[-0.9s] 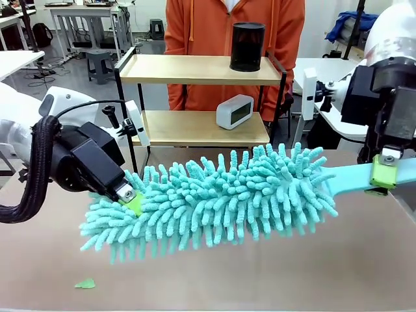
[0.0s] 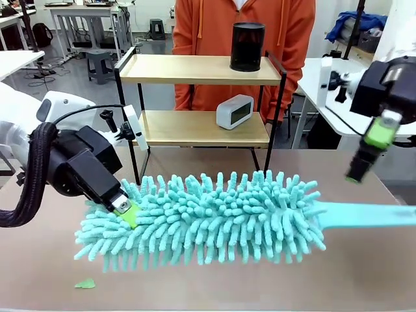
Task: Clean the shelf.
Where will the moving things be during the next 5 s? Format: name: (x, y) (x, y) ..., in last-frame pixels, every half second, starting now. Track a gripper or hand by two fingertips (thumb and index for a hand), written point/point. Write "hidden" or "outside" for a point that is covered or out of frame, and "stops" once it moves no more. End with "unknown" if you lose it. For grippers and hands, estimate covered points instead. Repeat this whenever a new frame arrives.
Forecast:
turquoise microfiber duster: (229, 220) (194, 178) (146, 119) (56, 50) (13, 50) (25, 95) (26, 96) (25, 94) (26, 91) (45, 85) (94, 64)
hand on the left: outside outside outside outside outside (83, 86)/(83, 106) (67, 77)/(73, 92) (56, 71)/(65, 82) (56, 69)/(65, 82) (79, 70)/(87, 82) (120, 73)/(131, 86)
robot's left gripper: (145, 225)/(149, 231) (114, 190)/(119, 196) (80, 144)/(87, 151) outside outside (8, 105)/(9, 112) (1, 100)/(3, 107) (2, 100)/(4, 107) outside/(2, 120) outside (18, 105)/(29, 145)
robot's right gripper: (354, 178)/(370, 143) (366, 152)/(374, 115) outside (406, 154)/(409, 117) stops

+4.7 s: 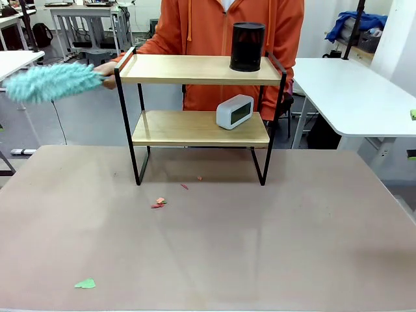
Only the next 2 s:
turquoise microfiber duster: (57, 82) (118, 52) (154, 35) stops
hand on the left: (94, 72)/(101, 83) (138, 74)/(151, 87) (165, 75)/(181, 89) (165, 75)/(179, 88) (164, 74)/(177, 86)
robot's left gripper: outside/(1, 125) (47, 127)/(54, 166) (58, 136)/(63, 173) stops
robot's right gripper: (407, 154)/(411, 116) (407, 154)/(411, 117) (364, 159)/(365, 122) (349, 162)/(348, 126) (353, 160)/(352, 123)

